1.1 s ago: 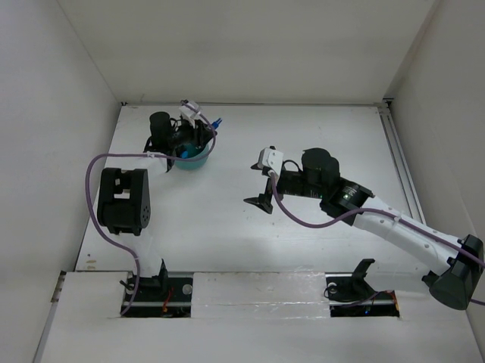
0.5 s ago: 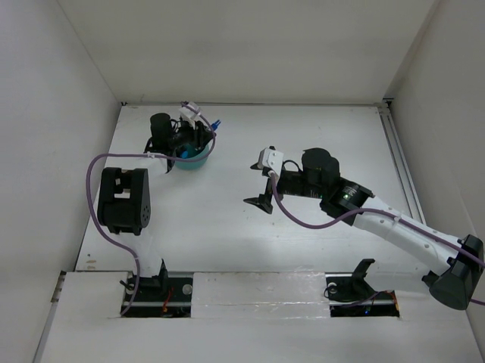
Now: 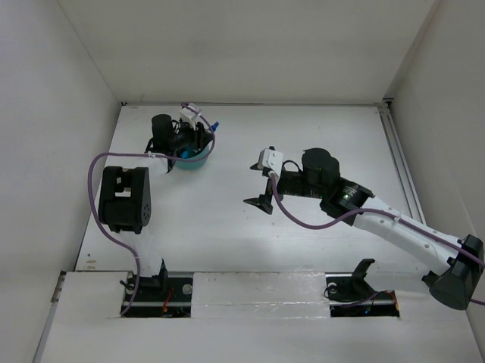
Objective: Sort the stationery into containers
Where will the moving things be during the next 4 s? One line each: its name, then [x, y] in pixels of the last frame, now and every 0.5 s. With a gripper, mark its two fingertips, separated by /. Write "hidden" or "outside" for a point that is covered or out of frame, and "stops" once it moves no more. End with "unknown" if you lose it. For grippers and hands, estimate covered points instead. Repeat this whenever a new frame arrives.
small clear bottle with blue cap: [209, 130] [208, 130] [208, 130] [207, 131] [207, 131] hidden [196, 142] stops
robot's left gripper: [209, 131]/[213, 134] [208, 130]/[212, 133] [207, 130]/[211, 133] [206, 131]/[210, 134] [205, 131]/[210, 134] [204, 130]/[210, 134] [201, 119]/[211, 125] [168, 74]/[197, 85] [88, 125]/[126, 117]
robot's right gripper: [243, 200]/[249, 169] [243, 200]/[249, 169] [243, 201]/[250, 170] [243, 202]/[249, 170] [243, 202]/[249, 171] [243, 203]/[248, 171] [243, 203]/[248, 172] [246, 192]/[257, 163] [302, 156]/[333, 140]

